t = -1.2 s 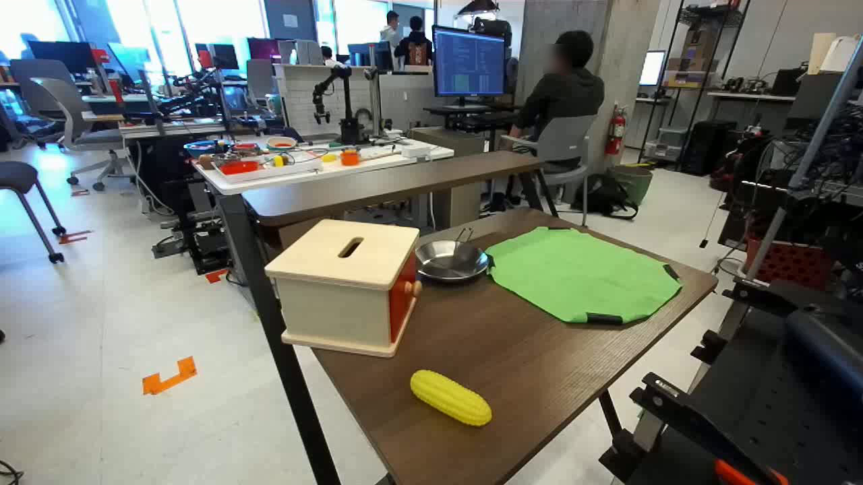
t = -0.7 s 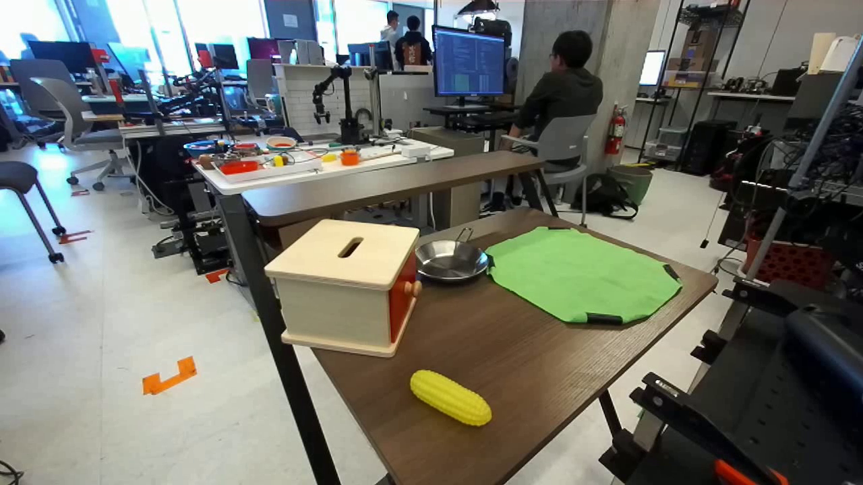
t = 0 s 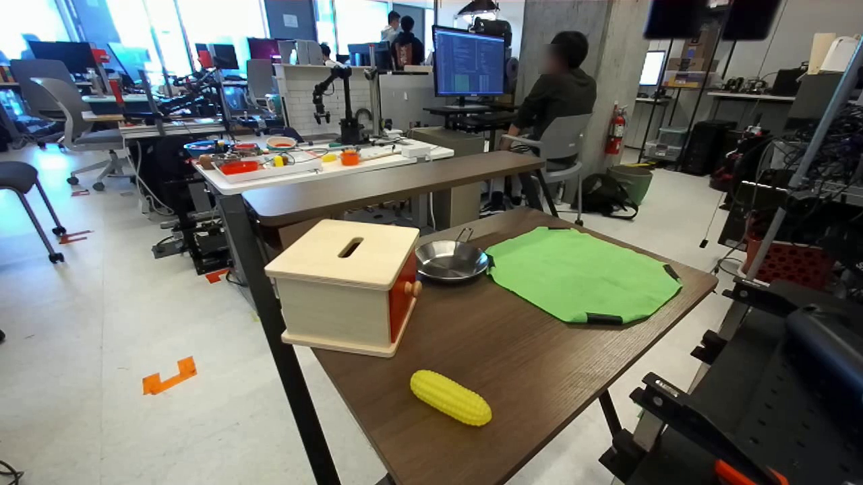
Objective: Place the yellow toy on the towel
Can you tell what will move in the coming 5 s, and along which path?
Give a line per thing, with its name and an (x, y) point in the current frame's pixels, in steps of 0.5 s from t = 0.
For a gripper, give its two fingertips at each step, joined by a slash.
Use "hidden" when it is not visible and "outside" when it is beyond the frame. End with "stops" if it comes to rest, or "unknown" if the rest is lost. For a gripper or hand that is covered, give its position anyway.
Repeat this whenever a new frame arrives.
yellow toy corn cob: (450, 397) (450, 397) (450, 397) (450, 397) (444, 400) (432, 392) (450, 332) (495, 231) (526, 173) (536, 178) (546, 183)
gripper: (745, 35)/(679, 34) (602, 156)/(533, 182) (530, 282)/(462, 331) (483, 344)/(419, 398) (461, 385)/(412, 432) (443, 390)/(423, 408) (429, 351)/(412, 365) (494, 242)/(475, 246) (545, 154)/(530, 150) (548, 161)/(535, 157) (551, 187)/(540, 182)

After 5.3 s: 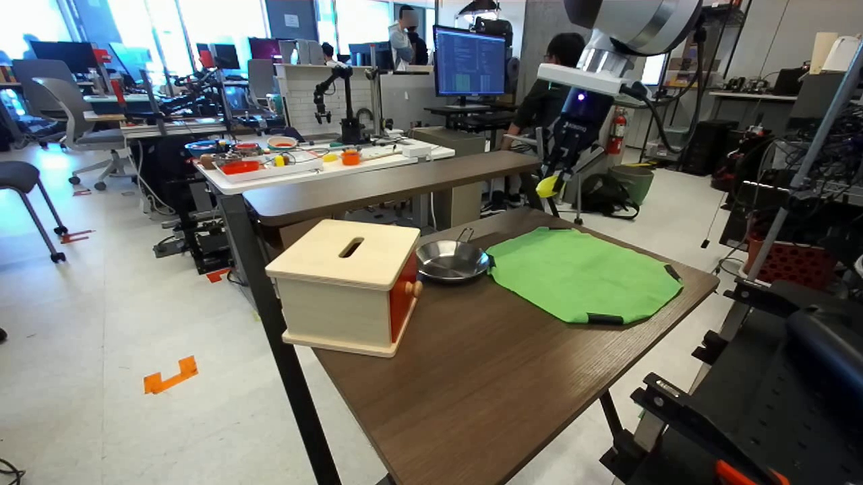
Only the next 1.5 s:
yellow toy corn cob: (552, 186) (558, 201) (564, 216) (566, 227)
gripper: (556, 193)/(546, 189) (562, 207)/(553, 203) (568, 223)/(561, 219) (572, 227)/(557, 220)

